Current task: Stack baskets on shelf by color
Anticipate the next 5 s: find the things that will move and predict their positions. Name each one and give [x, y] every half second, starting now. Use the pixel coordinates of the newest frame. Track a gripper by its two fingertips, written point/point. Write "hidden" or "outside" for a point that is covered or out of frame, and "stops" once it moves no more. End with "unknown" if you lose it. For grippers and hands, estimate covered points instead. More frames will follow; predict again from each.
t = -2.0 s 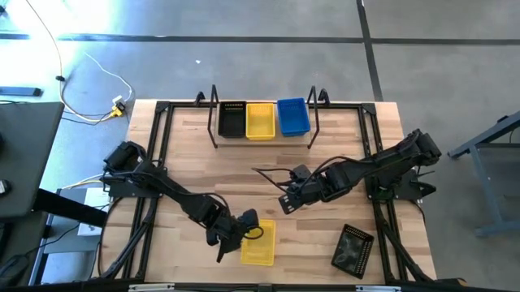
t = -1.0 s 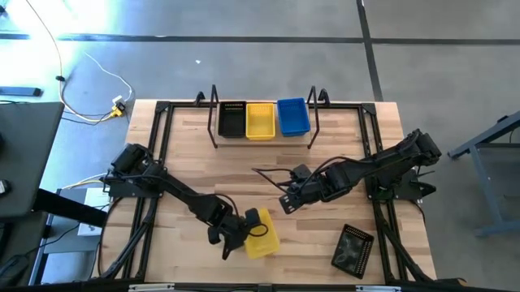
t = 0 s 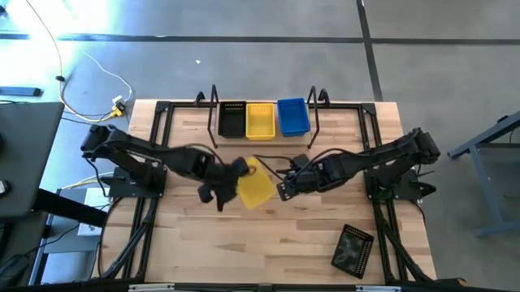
yellow plastic basket: [253, 183] [251, 149] [253, 147] [255, 146] [257, 144] [259, 140] [261, 126] [262, 111] [261, 116] stops
robot's left gripper: [237, 186]/[237, 186] [234, 153]/[234, 153] [234, 151]/[234, 152] [238, 148]/[238, 148] [242, 151]/[242, 151] [244, 141]/[243, 143] [244, 124]/[243, 132] [233, 119]/[234, 127] [221, 118]/[223, 126] stops
robot's right gripper: [289, 186]/[294, 184] [279, 165]/[284, 161] [262, 163]/[262, 156] [268, 162]/[267, 155] [271, 161]/[270, 155] [269, 158]/[269, 158] [267, 148]/[267, 148] [264, 129]/[264, 129] [263, 134]/[263, 134] [266, 133]/[266, 133] [266, 132]/[267, 130]

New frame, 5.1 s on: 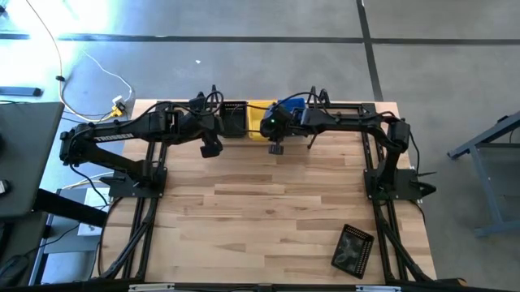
robot's left gripper: [219, 120]/[221, 128] [220, 121]/[222, 129] [220, 142]/[221, 150] [220, 146]/[221, 154] [221, 146]/[221, 153] stops
robot's right gripper: [266, 134]/[267, 130] [270, 139]/[272, 134] [280, 161]/[283, 157] [299, 180]/[302, 175] [326, 197]/[331, 193] [345, 222]/[351, 220] [345, 241]/[351, 239] [337, 246]/[343, 245] [354, 233]/[359, 230] [357, 233]/[361, 229] [357, 236]/[359, 233]

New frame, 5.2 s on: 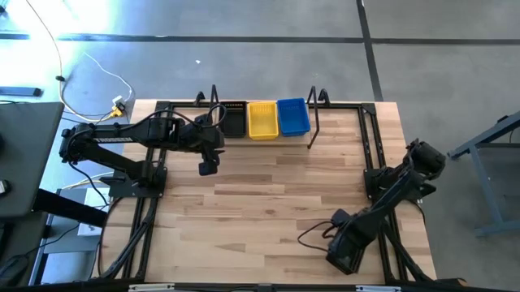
black plastic basket: [348, 248] [340, 255] [340, 256] [326, 243] [305, 218] [284, 194] [277, 190] [272, 192] [266, 189] [261, 185] [253, 170]
robot's left gripper: [224, 143]/[224, 151] [224, 143]/[224, 151] [224, 143]/[224, 151] [229, 149]/[229, 156] [235, 165]/[233, 173] [243, 185]/[239, 192] [257, 188]/[252, 194] [253, 189]/[248, 194] [249, 189]/[245, 193] [245, 193]/[245, 193] [238, 190]/[238, 190]
robot's right gripper: [355, 235]/[355, 235] [349, 237]/[351, 236] [346, 238]/[351, 234] [342, 233]/[342, 233] [312, 212]/[312, 212] [298, 187]/[298, 187] [295, 184]/[295, 184] [292, 187]/[292, 187] [284, 187]/[284, 187] [282, 184]/[282, 184] [280, 169]/[285, 167]

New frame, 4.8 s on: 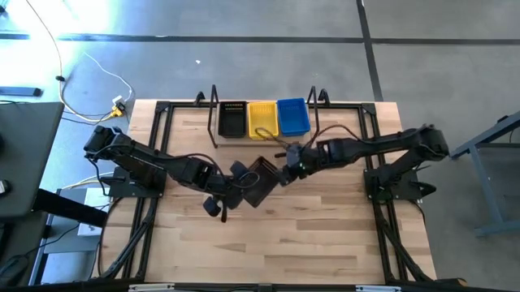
black plastic basket: [258, 182] [246, 152] [234, 122] [231, 114] stops
robot's left gripper: [241, 193]/[240, 193] [236, 178]/[236, 178] [225, 141]/[225, 141] [226, 131]/[226, 131] [226, 131]/[226, 131] [227, 125]/[227, 130] [229, 128]/[230, 135] [218, 144]/[219, 151] [207, 155]/[208, 162] [203, 159]/[203, 165] [205, 161]/[206, 167]
robot's right gripper: [280, 178]/[284, 176] [284, 155]/[289, 152] [289, 141]/[294, 137] [289, 140]/[294, 137] [290, 139]/[294, 136] [289, 139]/[294, 136] [290, 135]/[295, 132] [290, 135]/[295, 132] [289, 130]/[294, 127] [318, 114]/[320, 109] [336, 126]/[337, 120]

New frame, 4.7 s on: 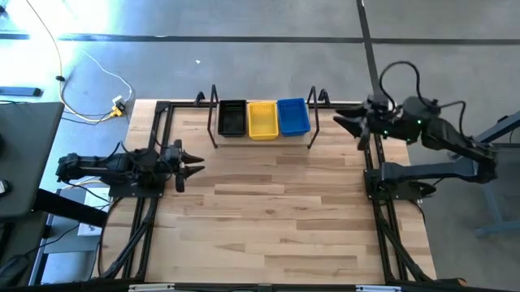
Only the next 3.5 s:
robot's right gripper: [331, 115]/[333, 109] [339, 131]/[340, 125] [329, 145]/[330, 140] [323, 153]/[324, 149] stops

